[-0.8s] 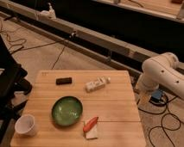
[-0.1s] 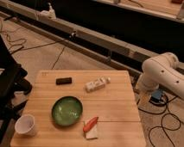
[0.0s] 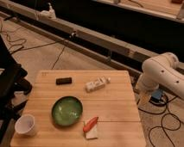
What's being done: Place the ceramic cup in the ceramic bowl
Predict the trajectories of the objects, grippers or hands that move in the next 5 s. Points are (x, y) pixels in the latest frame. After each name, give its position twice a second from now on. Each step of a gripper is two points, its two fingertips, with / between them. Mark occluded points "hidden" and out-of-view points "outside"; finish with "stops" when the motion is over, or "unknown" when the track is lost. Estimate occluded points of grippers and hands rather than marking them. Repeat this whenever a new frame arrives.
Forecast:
robot's right gripper: (141, 105)/(137, 88) (141, 105)/(137, 88) (141, 105)/(137, 88) (142, 104)/(137, 87) (128, 98)/(120, 82) (107, 106)/(92, 93) (93, 114)/(76, 103) (89, 111)/(72, 101) (66, 108)/(47, 104) (48, 112)/(27, 113) (48, 112)/(26, 113)

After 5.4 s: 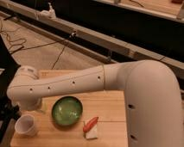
white ceramic cup: (26, 125) (26, 125) (26, 125) (26, 125) (26, 125) (26, 125) (26, 122) (27, 117) (37, 104) (55, 104) (63, 106)
robot's right gripper: (44, 114)/(22, 113) (41, 118)/(20, 114) (46, 119)/(25, 114) (46, 119)/(27, 115) (44, 124)/(25, 119) (41, 128)/(22, 125) (35, 127)/(30, 126) (35, 120)/(34, 120) (46, 108)/(45, 108) (66, 110)/(65, 109) (80, 118)/(70, 111)

